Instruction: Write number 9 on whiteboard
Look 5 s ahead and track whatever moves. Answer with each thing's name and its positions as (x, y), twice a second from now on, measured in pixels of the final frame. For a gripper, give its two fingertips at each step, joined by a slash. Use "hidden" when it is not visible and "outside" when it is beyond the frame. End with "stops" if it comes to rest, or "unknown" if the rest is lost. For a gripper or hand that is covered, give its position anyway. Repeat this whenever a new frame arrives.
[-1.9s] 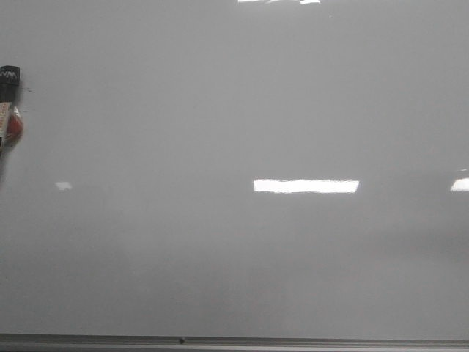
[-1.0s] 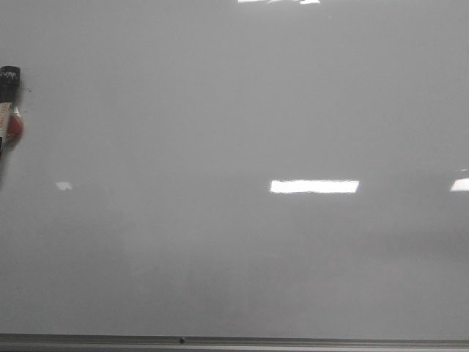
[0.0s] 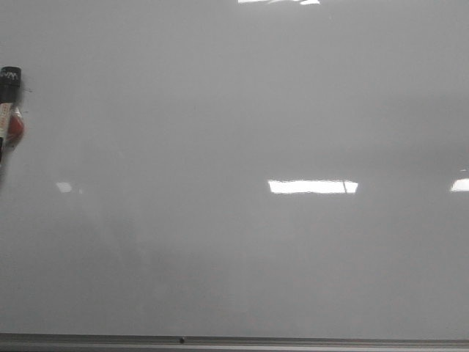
black marker with red magnet: (5, 120) (5, 120) (5, 120) (5, 120) (5, 120) (22, 123) (106, 119) (132, 114) (136, 111) (139, 112) (173, 119)
robot's left gripper: outside outside outside outside/(12, 175) (2, 171)/(34, 175) (5, 174)/(15, 174) (95, 175)/(100, 177) (128, 214)/(124, 218) (135, 205)/(131, 209) (147, 192)/(145, 195) (152, 184)/(149, 192)
robot's right gripper: outside outside outside outside outside outside outside outside outside/(166, 59) (126, 49)/(147, 72) (131, 55)/(150, 75)

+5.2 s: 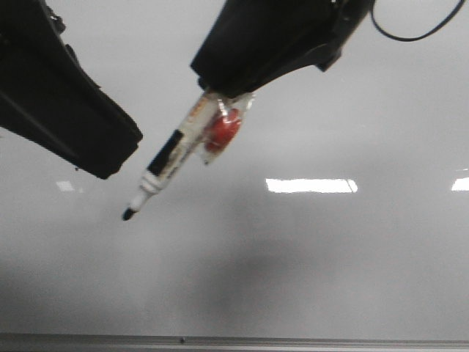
black marker with red magnet: (195, 124) (258, 63) (259, 31) (251, 36) (262, 64) (262, 96) (261, 129) (243, 120) (208, 82) (169, 80) (169, 80)
robot's left gripper: (147, 169)/(149, 175) (109, 170)/(109, 170) (113, 164)/(113, 164) (113, 164)/(113, 164) (113, 164)/(113, 164) (113, 164)/(113, 164) (113, 164)/(113, 164) (111, 165)/(111, 165) (176, 95)/(174, 86) (191, 90)/(188, 80) (190, 85)/(189, 80)
robot's right gripper: (177, 69)/(192, 84) outside (275, 5)/(288, 12) (234, 26)/(246, 30) (276, 15)/(289, 20) (276, 3)/(288, 8) (274, 76)/(286, 79) (239, 61)/(251, 66) outside/(215, 14) outside/(167, 8) outside/(162, 1)

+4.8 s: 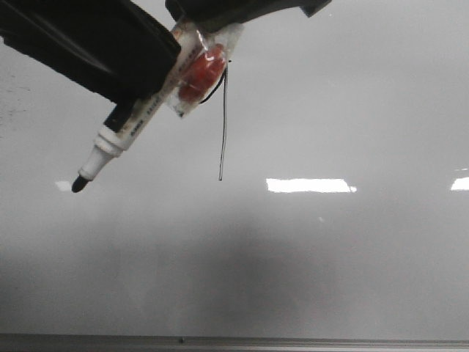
black marker with red magnet: (168, 81) (169, 79) (99, 79) (29, 79) (25, 97) (27, 104) stops
robot's left gripper: (190, 86)/(188, 81) (191, 83)/(189, 78) (141, 131)/(144, 132) (19, 87)/(28, 86) (33, 122)/(42, 121) (27, 128)/(51, 125) outside outside outside stops
robot's right gripper: outside/(165, 5) outside outside outside outside outside outside outside stops

